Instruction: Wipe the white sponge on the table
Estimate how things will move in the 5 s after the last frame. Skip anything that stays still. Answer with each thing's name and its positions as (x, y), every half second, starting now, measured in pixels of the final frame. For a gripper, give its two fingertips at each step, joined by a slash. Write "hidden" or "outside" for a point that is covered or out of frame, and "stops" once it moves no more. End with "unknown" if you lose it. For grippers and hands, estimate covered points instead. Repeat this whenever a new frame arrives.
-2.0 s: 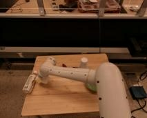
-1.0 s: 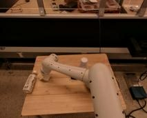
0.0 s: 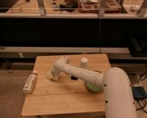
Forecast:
white sponge: (55, 77) (60, 83) (56, 85) (53, 87) (50, 88) (47, 86) (46, 83) (45, 81) (44, 80) (46, 78) (49, 77)
robot's right gripper: (55, 73)/(50, 78) (59, 77)/(53, 83) (58, 79)/(53, 86) (55, 81)/(50, 88) (48, 82)/(43, 89) (46, 80)/(41, 87) (43, 77)/(39, 84) (43, 76)/(38, 82) (42, 75)/(37, 81) (44, 73)/(39, 79) (50, 73)/(45, 78)

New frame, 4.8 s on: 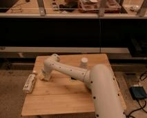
white sponge: (47, 77) (51, 78) (55, 80) (55, 86) (54, 92) (50, 92) (45, 90) (45, 85) (47, 82) (49, 79) (53, 79)
robot's right gripper: (47, 73)/(42, 78) (54, 73)/(49, 77) (56, 76)/(51, 82) (57, 80)/(52, 87) (54, 85)/(49, 93) (44, 87)/(39, 96) (42, 84)/(38, 91) (43, 79)/(38, 85) (45, 76)/(40, 82) (48, 74)/(43, 79) (55, 74)/(49, 78)

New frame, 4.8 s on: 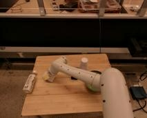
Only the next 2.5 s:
white sponge: (51, 78) (57, 80) (62, 83) (63, 89) (60, 93) (57, 93)
robot's right gripper: (51, 74)/(46, 79) (58, 75)/(53, 80) (62, 78)/(57, 83) (63, 85)/(58, 91) (58, 85)/(53, 92) (54, 86)/(48, 93)

